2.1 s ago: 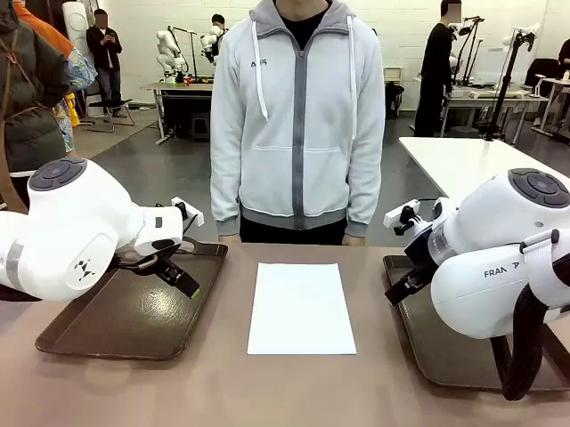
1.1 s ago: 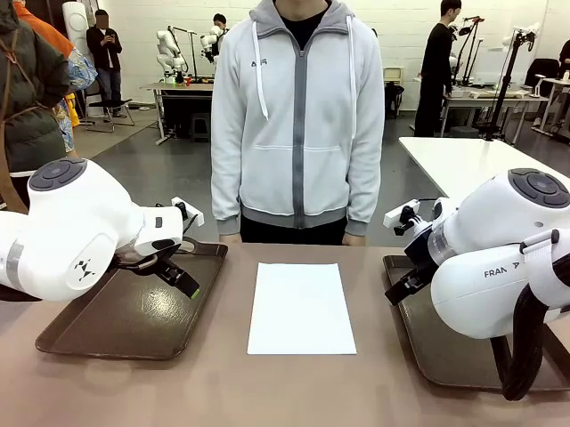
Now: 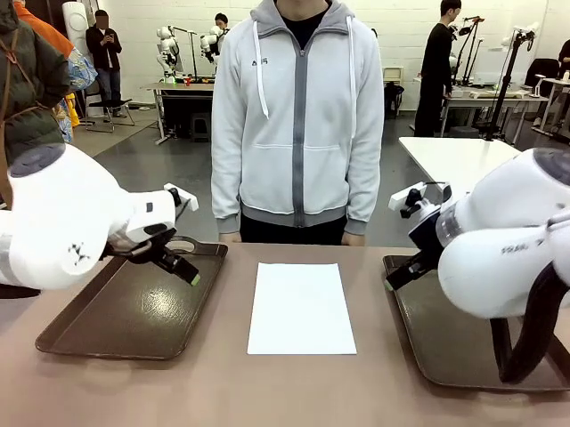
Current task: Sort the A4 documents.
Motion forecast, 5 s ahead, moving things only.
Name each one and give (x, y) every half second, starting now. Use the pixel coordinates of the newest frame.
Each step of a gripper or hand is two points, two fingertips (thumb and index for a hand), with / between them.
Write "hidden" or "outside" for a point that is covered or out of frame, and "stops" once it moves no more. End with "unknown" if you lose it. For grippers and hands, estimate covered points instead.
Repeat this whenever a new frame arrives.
white A4 paper sheet: (300, 308) (300, 308) (300, 308) (300, 308) (300, 308) (300, 308) (300, 308) (300, 307) (300, 306) (299, 304) (298, 269)
hand on the left: (239, 250)/(232, 257) (239, 249)/(232, 256) (239, 249)/(232, 256) (238, 249)/(232, 256) (238, 250)/(231, 257) (237, 250)/(231, 257) (237, 227)/(236, 236) (245, 224)/(247, 233) (259, 242)/(257, 248) (273, 260)/(267, 264) (273, 239)/(266, 245)
hand on the right: (344, 252)/(350, 259) (343, 251)/(349, 258) (343, 251)/(349, 258) (342, 251)/(349, 258) (342, 251)/(348, 259) (341, 252)/(347, 259) (336, 227)/(337, 235) (333, 223)/(334, 230) (334, 241)/(339, 246) (334, 260)/(344, 262) (338, 234)/(346, 237)
robot's left gripper: (194, 278)/(165, 261) (156, 244)/(132, 228) (135, 231)/(114, 215) (128, 235)/(110, 220) stops
robot's right gripper: (422, 264)/(390, 282) (461, 237)/(432, 249) (498, 219)/(467, 230) (512, 216)/(479, 226) stops

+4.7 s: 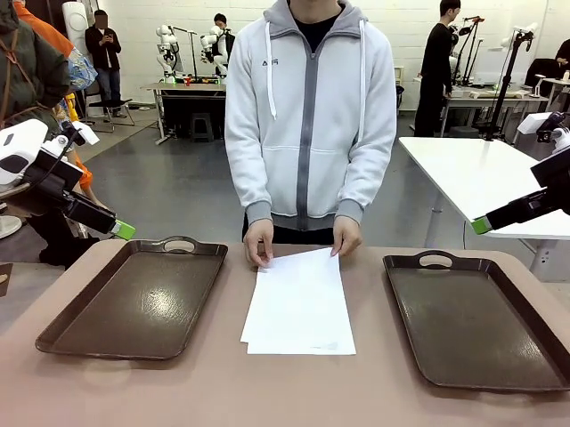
white A4 paper sheet: (298, 300) (298, 249) (302, 227) (309, 208) (321, 204) (321, 203) (321, 203) (310, 202) (301, 201) (295, 200) (296, 199)
hand on the left: (270, 259)/(266, 266) (274, 226)/(265, 230) (274, 214)/(265, 219) (258, 207)/(245, 214) (192, 220)/(165, 233) (188, 224)/(161, 241) (185, 225)/(160, 243) (182, 225)/(157, 242) stops
hand on the right: (333, 254)/(340, 255) (342, 221)/(350, 224) (343, 210)/(351, 215) (347, 200)/(353, 207) (357, 195)/(361, 204) (356, 194)/(360, 202) (353, 194)/(360, 201) (346, 193)/(353, 200) (341, 193)/(348, 199) stops
robot's left gripper: (129, 234)/(112, 219) (129, 234)/(112, 219) (129, 234)/(112, 219) (129, 234)/(112, 219) (129, 234)/(112, 219) (129, 234)/(112, 219) (129, 234)/(112, 219) (138, 234)/(120, 224) (194, 204)/(175, 220) (231, 194)/(216, 224) (259, 185)/(247, 218)

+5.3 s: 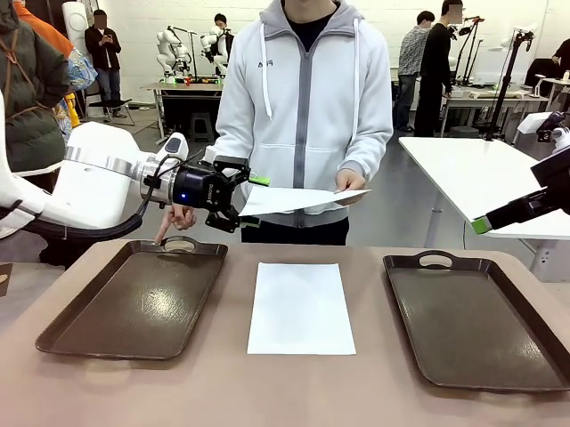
white A4 paper sheet: (297, 199) (297, 203) (297, 206) (297, 209) (288, 211) (278, 213) (273, 217) (275, 218) (274, 218) (274, 218) (263, 241)
hand on the right: (338, 191)/(345, 198) (336, 191)/(344, 197) (334, 193)/(342, 197) (334, 197)/(342, 201) (337, 211)/(344, 216) (340, 225)/(346, 231) (347, 240)/(351, 246) (349, 246)/(354, 253) stops
robot's left gripper: (269, 185)/(260, 222) (266, 185)/(261, 223) (269, 195)/(266, 215) (268, 203)/(268, 204) (268, 204)/(268, 204) (268, 205)/(268, 205) (268, 205)/(268, 205) (268, 205)/(268, 205) (268, 205)/(268, 205) (268, 205)/(268, 205) (255, 214)/(255, 215)

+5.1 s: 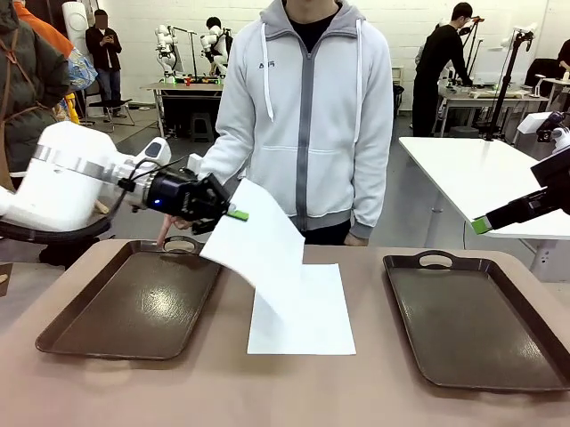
white A4 paper sheet: (260, 246) (194, 273) (177, 274) (160, 286) (158, 289) (153, 292) (150, 296) stops
hand on the left: (181, 225)/(159, 245) (181, 220)/(160, 241) (180, 219)/(160, 238) (181, 217)/(161, 235) (181, 217)/(161, 236) (181, 216)/(160, 236) (188, 215)/(170, 234) (219, 216)/(214, 222) (239, 240)/(232, 244) (241, 244)/(234, 250) (240, 246)/(233, 252)
robot's left gripper: (245, 222)/(244, 222) (188, 247)/(188, 247) (164, 249)/(164, 249) (144, 268)/(144, 268) (136, 274)/(136, 274) (131, 282)/(130, 283) (131, 282)/(123, 285) (136, 277)/(112, 285) (134, 271)/(102, 280) stops

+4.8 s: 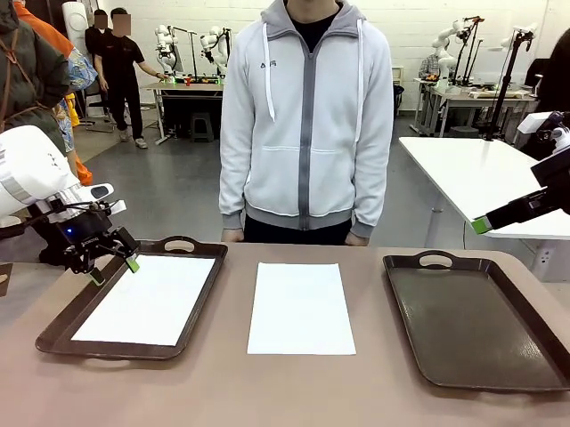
white A4 paper sheet: (300, 308) (300, 308) (300, 308) (300, 308) (300, 308) (300, 308) (300, 308) (300, 308) (300, 308) (300, 301) (304, 280)
hand on the left: (240, 246)/(233, 252) (239, 246)/(232, 252) (238, 246)/(231, 253) (237, 246)/(230, 253) (236, 246)/(229, 252) (234, 246)/(227, 252) (232, 246)/(226, 252) (239, 230)/(234, 235) (271, 263)/(254, 273) (262, 260)/(257, 263) (257, 239)/(255, 248)
hand on the right: (346, 249)/(352, 255) (344, 249)/(350, 255) (343, 249)/(349, 255) (341, 249)/(347, 255) (341, 249)/(347, 255) (340, 249)/(346, 255) (341, 251)/(347, 257) (336, 235)/(339, 241) (330, 264)/(344, 270) (328, 261)/(339, 264) (330, 245)/(340, 254)
robot's left gripper: (134, 271)/(102, 282) (134, 271)/(102, 282) (134, 271)/(102, 282) (140, 239)/(110, 243) (126, 206)/(106, 198) (136, 200)/(120, 185) (125, 200)/(107, 189) (128, 199)/(111, 191) stops

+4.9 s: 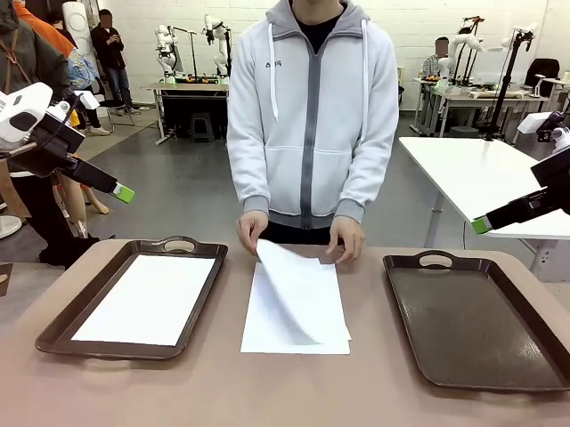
white A4 paper sheet: (304, 292) (307, 234) (303, 222) (303, 217) (313, 219) (305, 214) (303, 215) (299, 215) (297, 216) stops
hand on the left: (255, 244)/(256, 254) (264, 219)/(255, 222) (268, 211)/(260, 216) (270, 208)/(262, 213) (190, 216)/(164, 230) (189, 215)/(164, 230) (184, 216)/(159, 231) (181, 218)/(157, 234) (181, 220)/(156, 237) stops
hand on the right: (329, 252)/(338, 262) (336, 218)/(347, 222) (341, 213)/(351, 217) (342, 211)/(353, 215) (346, 212)/(358, 215) (340, 209)/(353, 213) (336, 205)/(348, 210) (333, 205)/(345, 209) (331, 205)/(343, 210) stops
robot's left gripper: (129, 197)/(111, 188) (129, 197)/(111, 188) (129, 197)/(111, 188) (129, 197)/(111, 188) (129, 197)/(111, 188) (129, 197)/(111, 188) (129, 197)/(111, 188) (165, 203)/(148, 209) (209, 198)/(197, 227) (233, 191)/(226, 228) (249, 194)/(245, 232)

